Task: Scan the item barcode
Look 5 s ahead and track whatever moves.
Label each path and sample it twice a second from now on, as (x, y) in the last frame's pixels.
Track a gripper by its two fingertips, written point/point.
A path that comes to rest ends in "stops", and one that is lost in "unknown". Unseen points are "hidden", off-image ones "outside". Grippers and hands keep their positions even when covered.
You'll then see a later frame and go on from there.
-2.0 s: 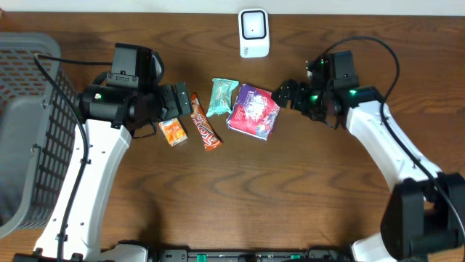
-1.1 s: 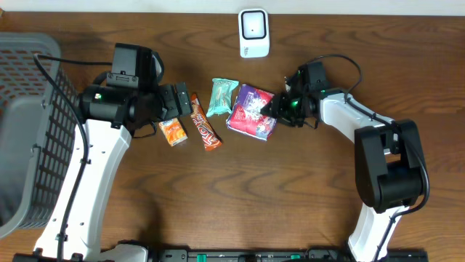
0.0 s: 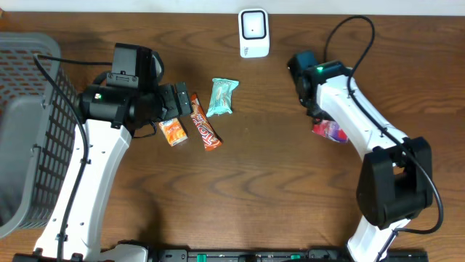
purple and red packet: (329, 120) (316, 121) (303, 122) (296, 122) (296, 122) (297, 120) (296, 118) (280, 109) (273, 102) (290, 115) (295, 110)
right gripper: (317, 116)/(324, 121) (306, 110)/(314, 114) (296, 104)/(303, 107) (282, 107)/(292, 109) (266, 125)/(279, 125) (262, 137)/(276, 130) (273, 138)/(284, 125) (271, 121)/(278, 117) (273, 101)/(279, 106) (295, 106)/(307, 111) (299, 98)/(317, 104)

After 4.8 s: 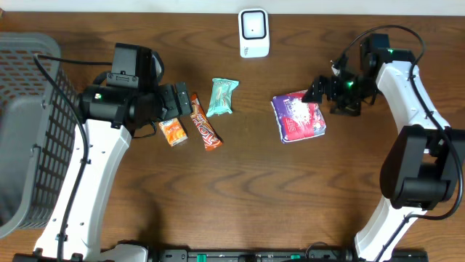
purple and red packet: (299, 116) (289, 103) (279, 90) (260, 41) (282, 32) (332, 51) (381, 69) (401, 76) stops
right gripper: (302, 99)/(323, 106) (294, 96)/(308, 101) (286, 92)/(292, 95) (265, 48)/(270, 54) (285, 35)/(291, 45) (332, 42)/(341, 58) (379, 49)/(391, 70) (357, 63)/(369, 83) (289, 83)/(299, 96) (235, 97)/(243, 105) (234, 88)/(241, 98)

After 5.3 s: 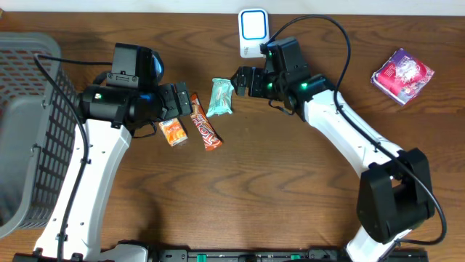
teal packet: (222, 97) (222, 97) (220, 98) (222, 100) (240, 110) (258, 120) (262, 122) (262, 122) hidden hidden (267, 118)
right gripper: (232, 80)/(238, 92) (218, 88)/(230, 98) (216, 94)/(226, 101) (220, 99)/(228, 104) (247, 100)/(255, 106) (273, 102)/(282, 107) (268, 102)/(276, 110) (258, 121)/(271, 123) (260, 124)/(270, 126) (259, 129)/(267, 126) (252, 137)/(265, 126)

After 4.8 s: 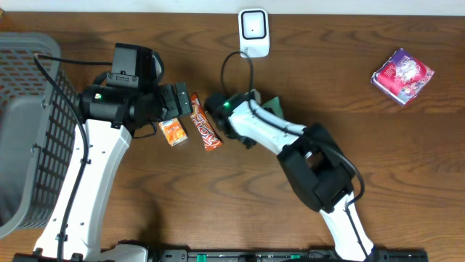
teal packet: (268, 115) (266, 120) (265, 126) (260, 118) (240, 67) (239, 24) (257, 17) (300, 34) (385, 56) (422, 85) (434, 104)
right gripper: (249, 142)/(262, 127) (255, 131)/(269, 124) (261, 121)/(277, 121) (257, 116)/(266, 116) (237, 67)/(243, 70) (238, 23)/(243, 30) (259, 15)/(262, 24) (303, 33)/(307, 39) (384, 55)/(389, 61) (424, 78)/(429, 84) (435, 92)/(441, 100)

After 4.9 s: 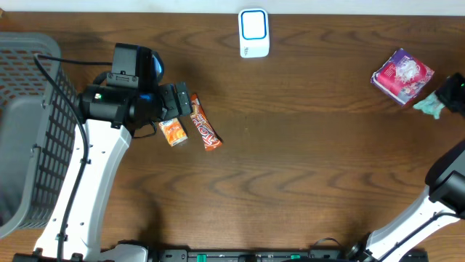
red-orange candy bar: (205, 122) (205, 122) (205, 122) (205, 122) (205, 122) (205, 122) (206, 122) (213, 117) (233, 104) (243, 79) (240, 65)
right gripper: (436, 93)/(441, 100) (429, 88)/(444, 104) (347, 46)/(360, 57) (241, 74)/(251, 80) (198, 97)/(207, 105) (192, 116)/(203, 120) (196, 128)/(209, 122) (207, 122)/(216, 119) (227, 103)/(234, 104) (236, 80)/(243, 83) (232, 65)/(239, 68)

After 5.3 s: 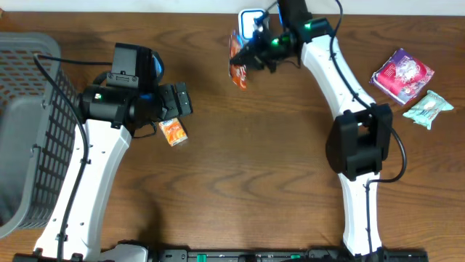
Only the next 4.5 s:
red-orange candy bar: (238, 60) (252, 51) (266, 41) (281, 34) (298, 33) (300, 46) (292, 68) (290, 73) stops
right gripper: (230, 61)/(237, 64) (244, 50)/(251, 53) (259, 39)/(266, 42) (274, 31)/(282, 34) (292, 28)/(300, 32) (294, 34)/(305, 41) (286, 46)/(301, 58) (279, 61)/(296, 70) (278, 65)/(294, 75) (281, 72)/(294, 78)

